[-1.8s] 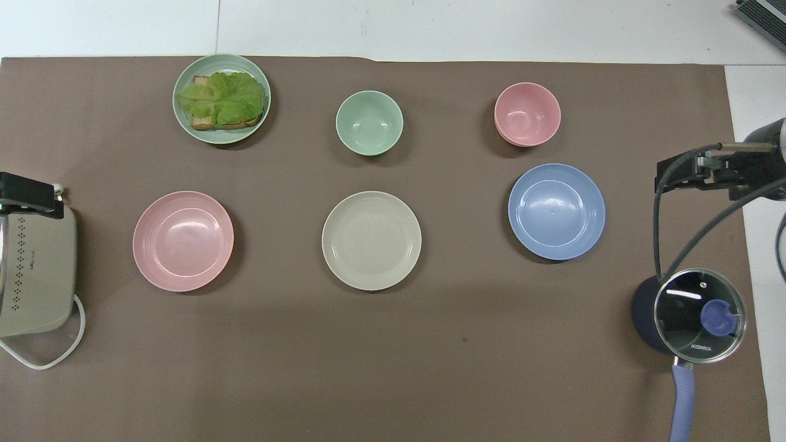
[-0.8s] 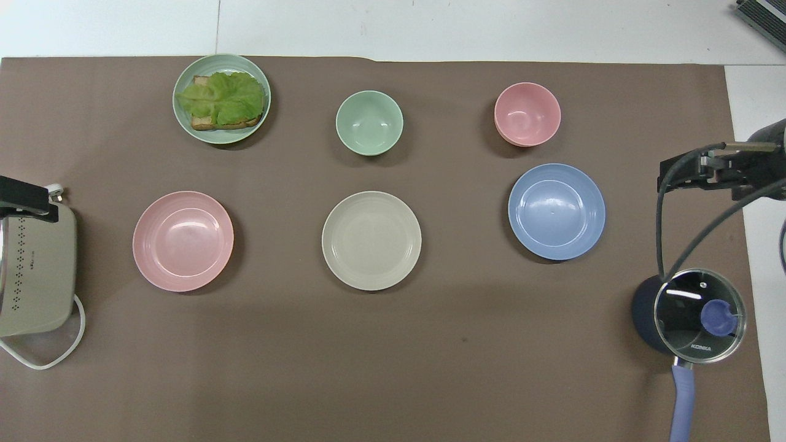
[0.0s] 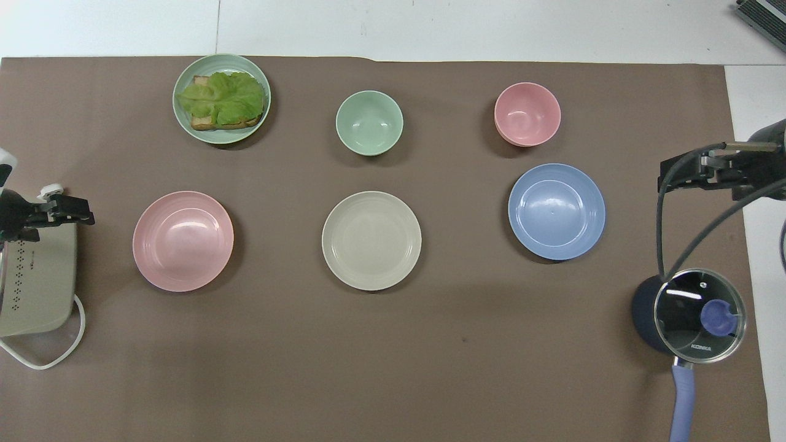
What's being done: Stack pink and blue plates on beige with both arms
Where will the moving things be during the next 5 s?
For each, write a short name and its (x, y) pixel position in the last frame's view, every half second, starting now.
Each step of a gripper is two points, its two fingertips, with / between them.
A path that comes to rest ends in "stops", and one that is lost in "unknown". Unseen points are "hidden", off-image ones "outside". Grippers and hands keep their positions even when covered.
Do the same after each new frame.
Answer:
pink plate: (183, 241) (183, 241) (183, 241) (181, 240) (209, 233) (299, 234) (348, 242) (367, 241) stops
robot's left gripper: (87, 218)/(34, 234) (134, 229)/(90, 242) (152, 238)/(111, 252) (140, 256)/(135, 258) (149, 250)/(146, 251) (250, 253)/(248, 254) (309, 260)/(307, 261) (326, 254)/(309, 260) (318, 235)/(275, 251) (199, 200)/(147, 208) (117, 189)/(54, 189)

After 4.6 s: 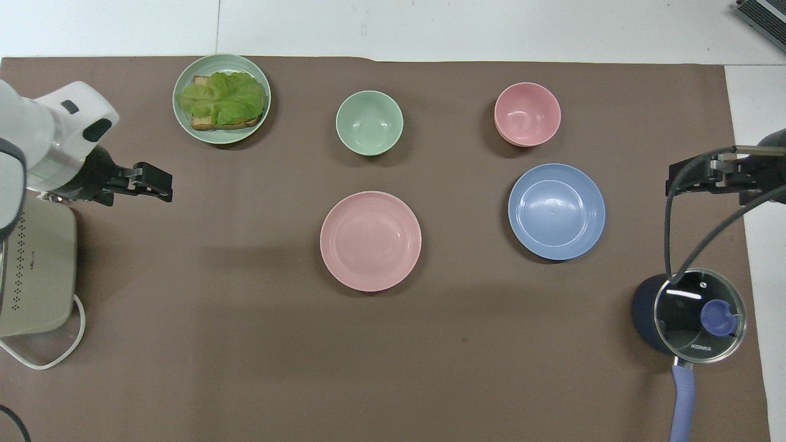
blue plate: (556, 211) (556, 211) (556, 211) (556, 211) (556, 211) (551, 211) (530, 211) (474, 214) (401, 227) (377, 237) (374, 239)
robot's left gripper: (169, 195)/(115, 200) (112, 186)/(47, 186) (85, 188)/(15, 189) stops
robot's right gripper: (742, 196)/(672, 189) (714, 179)/(652, 176) (651, 179)/(604, 178) (626, 195)/(585, 195) (611, 205)/(581, 206) (590, 207)/(585, 207) (585, 203)/(583, 203) (523, 208)/(520, 208) (452, 225)/(450, 225) (427, 236)/(424, 235) (421, 237)/(418, 237)

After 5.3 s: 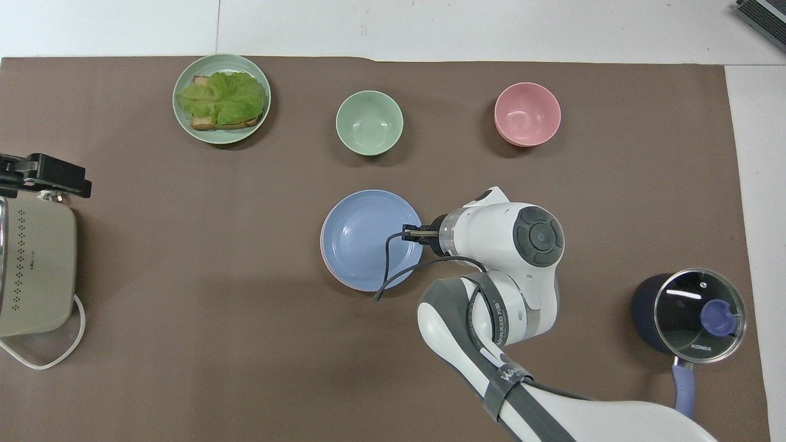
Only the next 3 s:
robot's right gripper: (427, 237)/(412, 235) (443, 228)/(402, 223) (541, 211)/(495, 205) (654, 219)/(597, 213) (726, 210)/(657, 202) (740, 197)/(668, 189) (751, 223)/(679, 213)

